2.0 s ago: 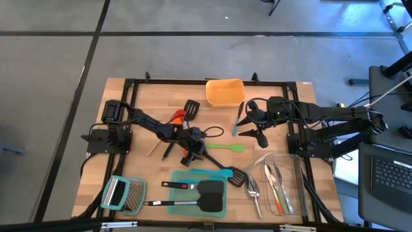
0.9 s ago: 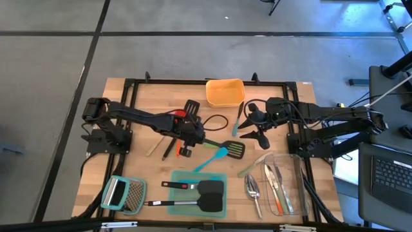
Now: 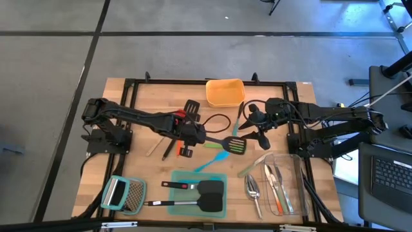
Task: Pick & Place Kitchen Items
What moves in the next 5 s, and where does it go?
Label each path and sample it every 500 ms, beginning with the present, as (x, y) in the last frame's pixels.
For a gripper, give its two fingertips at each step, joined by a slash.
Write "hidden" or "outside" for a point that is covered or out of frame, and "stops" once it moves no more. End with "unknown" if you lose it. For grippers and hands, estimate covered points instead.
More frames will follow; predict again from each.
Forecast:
black plastic slotted spatula: (212, 140) (207, 140) (201, 157) (196, 174) (189, 185) (186, 189) (191, 184) (191, 180) stops
robot's left gripper: (200, 134)/(199, 138) (197, 135)/(196, 138) (190, 153)/(190, 157) (181, 170)/(181, 174) (174, 183)/(174, 186) (175, 183)/(175, 186) (180, 176)/(180, 179) (184, 169)/(183, 177) (182, 156)/(183, 164) (176, 125)/(179, 130) (173, 122)/(177, 125)

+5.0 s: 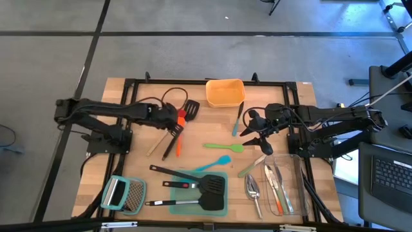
orange silicone spatula: (180, 135) (180, 135) (180, 135) (180, 135) (180, 135) (181, 135) (185, 135) (193, 134) (194, 146) (191, 159) (193, 177)
robot's left gripper: (173, 122)/(177, 125) (178, 137)/(182, 140) (180, 142)/(184, 145) (179, 141)/(183, 144) (176, 139)/(180, 142) (177, 141)/(180, 143) (183, 139)/(183, 140) (190, 137)/(190, 138) (189, 149)/(189, 150) (185, 163)/(185, 163) (185, 178)/(185, 179)

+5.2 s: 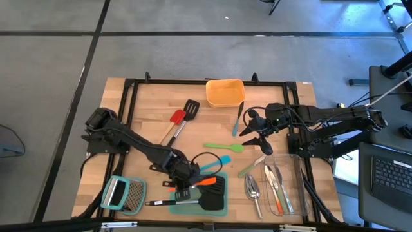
orange silicone spatula: (194, 184) (195, 192) (196, 196) (199, 198) (201, 197) (201, 195) (200, 194) stops
robot's left gripper: (188, 186)/(188, 187) (187, 195)/(187, 196) (189, 195)/(189, 196) (193, 198)/(193, 199) (193, 197)/(193, 198) (194, 197)/(194, 198) (193, 195)/(192, 195) (191, 193)/(191, 195) (202, 184)/(200, 191) (217, 186)/(212, 192) (218, 185)/(214, 190)

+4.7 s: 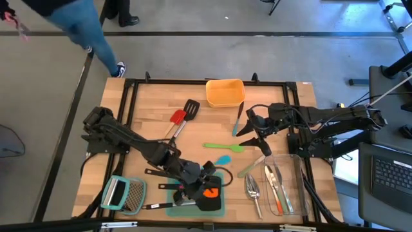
robot's left gripper: (213, 191)/(207, 197) (219, 181)/(216, 185) (218, 157)/(217, 159) (204, 139)/(204, 140) (205, 144)/(205, 145) (207, 142)/(207, 143) (212, 141)/(212, 143) (213, 139)/(212, 141) (214, 136)/(214, 138) (213, 139)/(212, 141) (209, 128)/(209, 129)
robot's right gripper: (239, 145)/(236, 137) (234, 145)/(231, 136) (232, 146)/(229, 137) (229, 139)/(228, 130) (229, 139)/(228, 130) (226, 137)/(226, 128) (219, 141)/(218, 132) (219, 142)/(218, 134) (219, 139)/(218, 130) (225, 120)/(228, 113) (235, 114)/(240, 108)

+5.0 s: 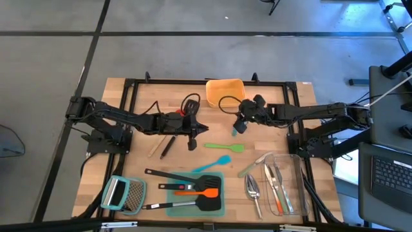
blue-handled table knife: (238, 119) (238, 119) (238, 119) (238, 119) (238, 119) (237, 120) (236, 123) (234, 125) (228, 126) (222, 131) (221, 132)
robot's left gripper: (209, 128)/(209, 129) (208, 128)/(208, 130) (208, 129)/(208, 130) (208, 129)/(208, 130) (208, 129)/(208, 130) (208, 129)/(208, 131) (208, 129)/(208, 131) (208, 132)/(208, 133) (208, 136)/(208, 137) (205, 139)/(205, 140) (203, 141)/(203, 142)
robot's right gripper: (235, 114)/(240, 108) (236, 113)/(243, 110) (236, 116)/(242, 113) (239, 111)/(239, 111) (239, 112)/(239, 112) (239, 117)/(239, 117) (239, 120)/(239, 120) (237, 122)/(237, 122) (232, 123)/(232, 123) (222, 128)/(222, 128) (220, 130)/(220, 130)

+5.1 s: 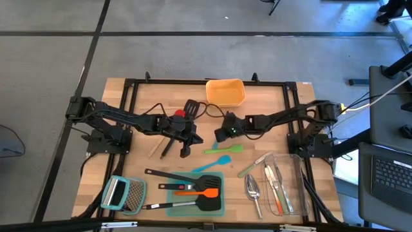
robot's left gripper: (203, 141)/(203, 142) (203, 141)/(203, 142) (203, 141)/(203, 142) (203, 140)/(203, 142) (203, 140)/(203, 142) (202, 141)/(202, 142) (202, 142)/(202, 143) (202, 142)/(201, 143) (200, 142)/(200, 143) (200, 137)/(200, 138) (195, 130)/(196, 131)
robot's right gripper: (219, 133)/(219, 133) (221, 144)/(221, 144) (221, 144)/(221, 144) (211, 144)/(211, 144) (206, 137)/(206, 137) (205, 139)/(205, 139) (216, 138)/(216, 138) (236, 137)/(236, 137) (242, 135)/(242, 135) (230, 134)/(230, 134) (212, 143)/(212, 143)

